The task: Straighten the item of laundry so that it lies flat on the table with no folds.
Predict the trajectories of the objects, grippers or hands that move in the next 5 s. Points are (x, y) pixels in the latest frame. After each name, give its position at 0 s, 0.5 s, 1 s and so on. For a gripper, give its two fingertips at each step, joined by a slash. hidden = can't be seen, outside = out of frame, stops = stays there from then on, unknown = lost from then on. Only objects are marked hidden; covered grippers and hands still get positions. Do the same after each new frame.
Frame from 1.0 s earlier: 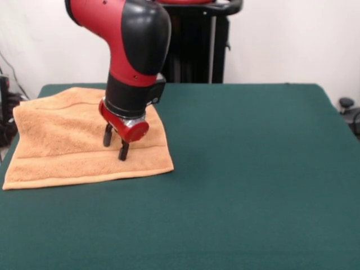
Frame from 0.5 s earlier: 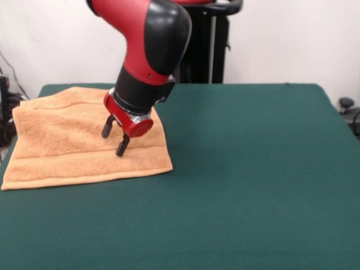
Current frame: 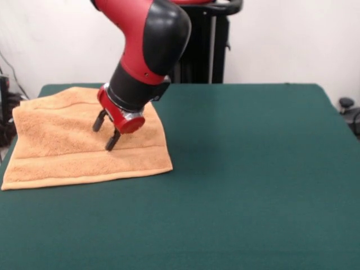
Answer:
orange towel: (87, 137) (87, 137) (87, 137) (70, 141) (61, 143) (60, 143) (65, 144) stops
gripper: (104, 148)/(96, 133) (91, 142)/(84, 127) (61, 151)/(53, 137) (15, 158)/(9, 145) (3, 162)/outside (2, 162)/outside (15, 160)/(11, 147) (58, 139)/(51, 126) (57, 110)/(50, 97) (35, 105)/(31, 93) (27, 110)/(23, 97)

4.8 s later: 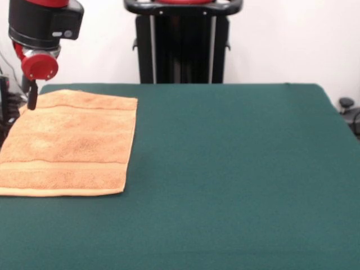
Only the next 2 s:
gripper: (29, 106)/(25, 93) (31, 120)/(26, 107) (45, 148)/(39, 135) (61, 165)/(55, 151) (71, 167)/(67, 152)

